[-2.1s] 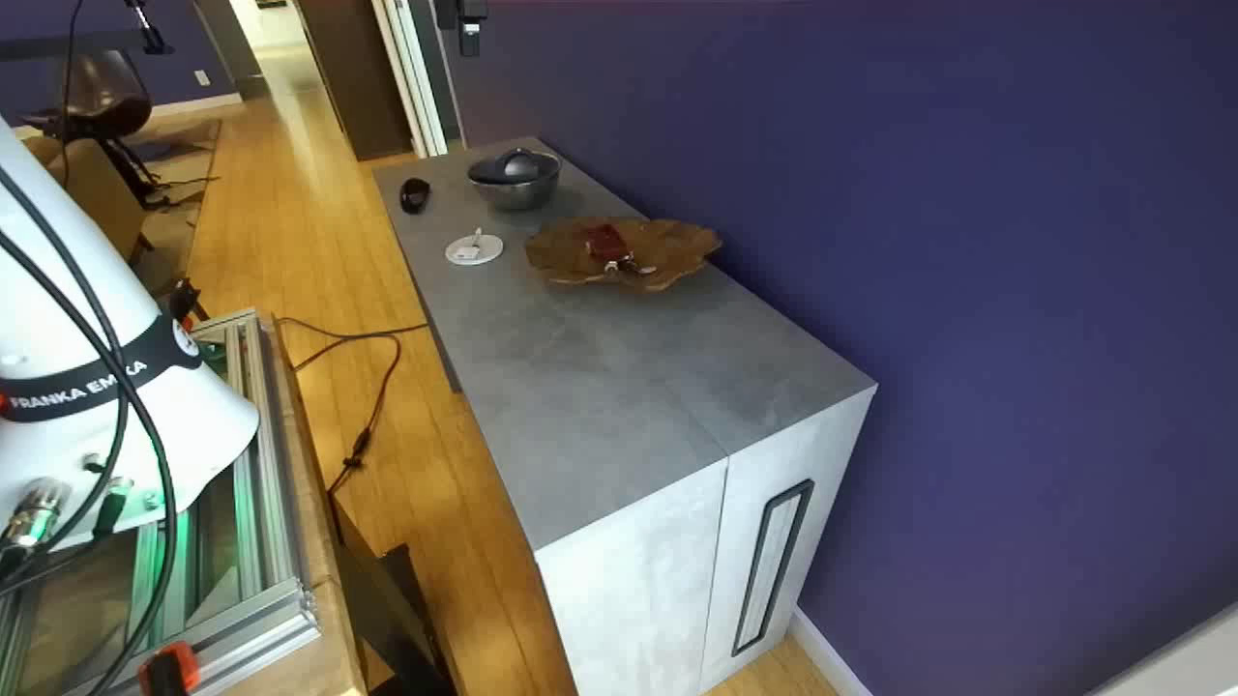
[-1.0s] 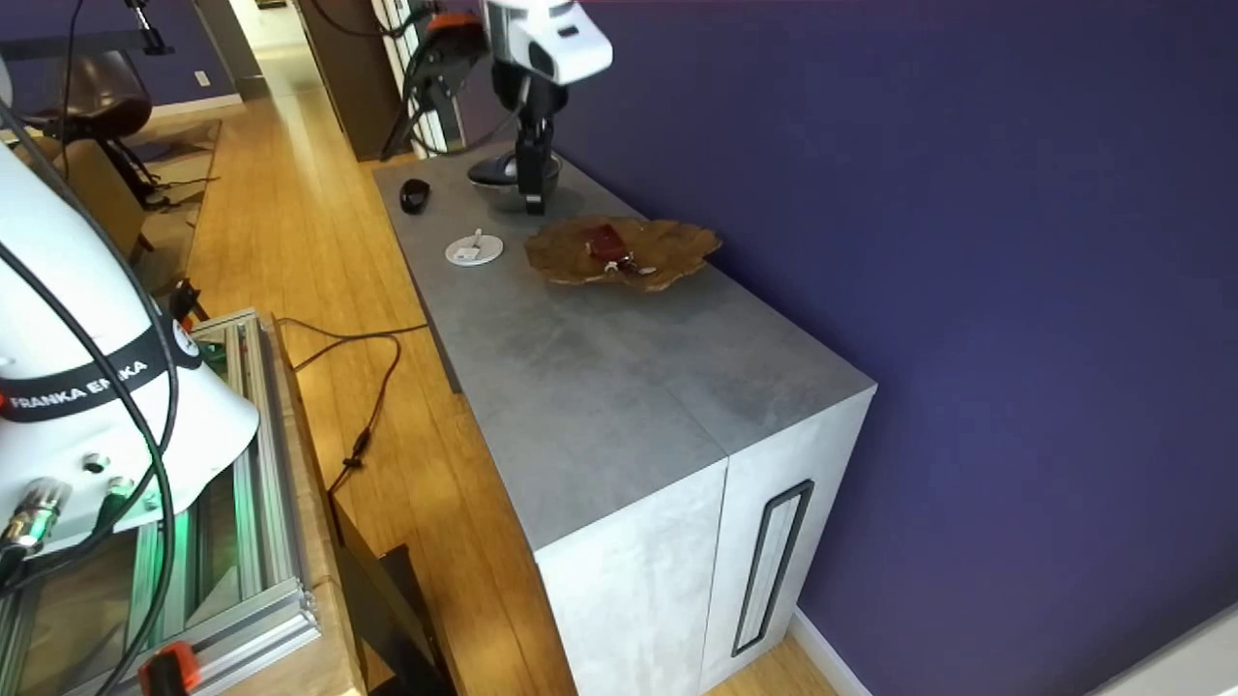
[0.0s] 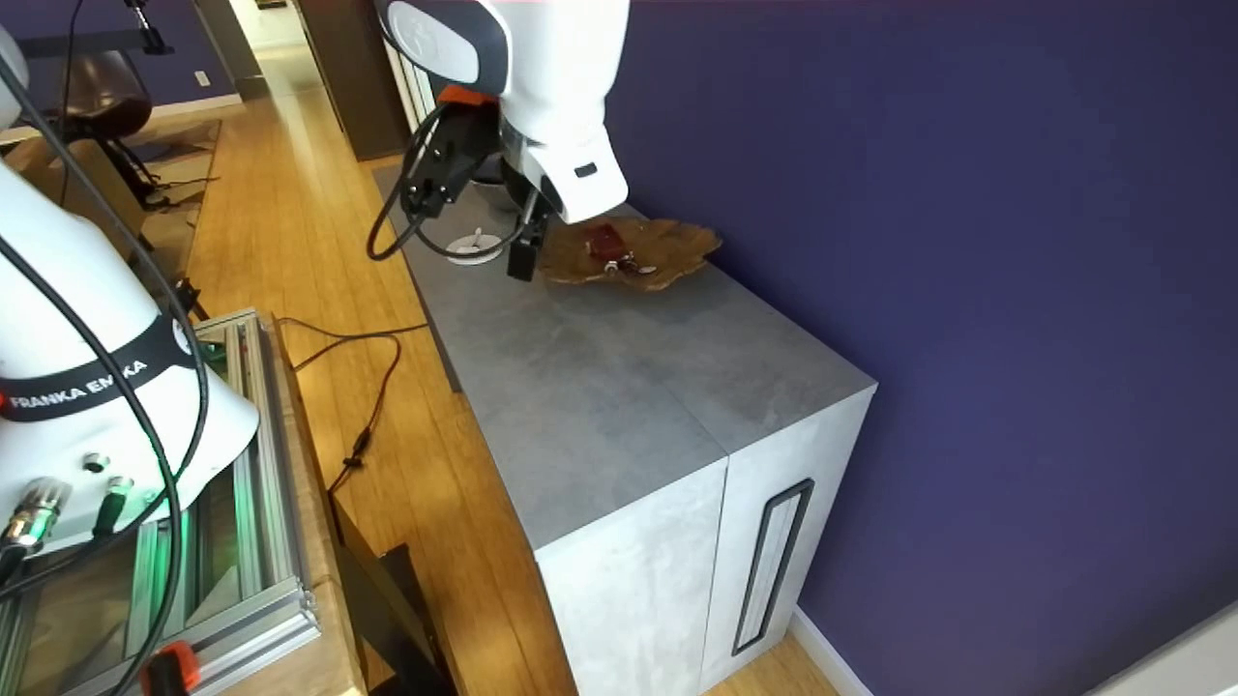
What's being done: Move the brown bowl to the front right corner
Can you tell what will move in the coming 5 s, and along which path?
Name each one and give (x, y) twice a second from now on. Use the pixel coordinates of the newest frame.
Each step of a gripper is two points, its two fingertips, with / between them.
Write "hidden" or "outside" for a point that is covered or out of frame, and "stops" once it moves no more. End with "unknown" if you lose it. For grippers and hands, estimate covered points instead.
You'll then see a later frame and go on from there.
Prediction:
gripper: (523, 281)/(541, 225) (522, 310)/(542, 248) (548, 271)/(572, 205) (575, 262)/(588, 195) (578, 273)/(584, 207) (586, 285)/(585, 225) (613, 304)/(610, 245) (595, 299)/(594, 257) (582, 277)/(582, 265) (585, 271)/(585, 265) (588, 287)/(588, 280)

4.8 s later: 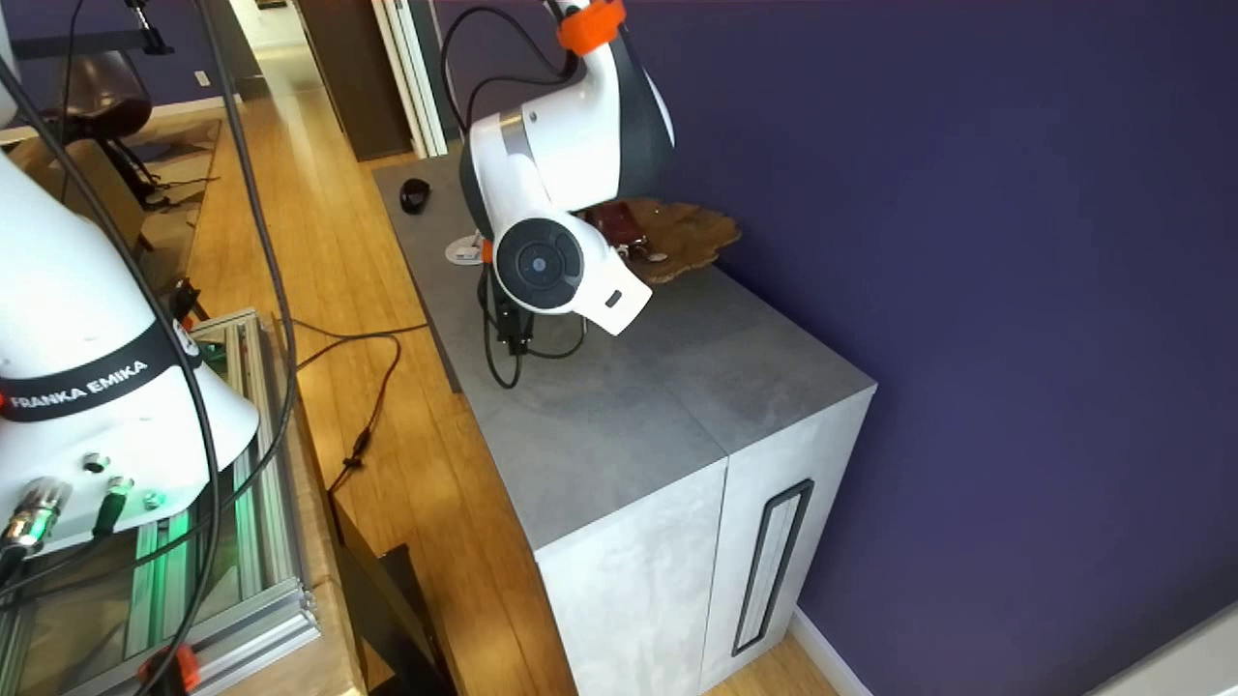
brown wooden bowl: (634, 242) (632, 281) (617, 298) (604, 312) (610, 341) (624, 349) (605, 392) (589, 415) (593, 413) stops
gripper: (592, 269)/(591, 262) (577, 323)/(576, 315) (568, 336)/(566, 327) (572, 361)/(569, 353) (576, 395)/(573, 386) (594, 399)/(590, 390) (604, 458)/(600, 449) (586, 491)/(581, 482) (596, 476)/(591, 468) (603, 476)/(598, 468) (625, 499)/(602, 461)

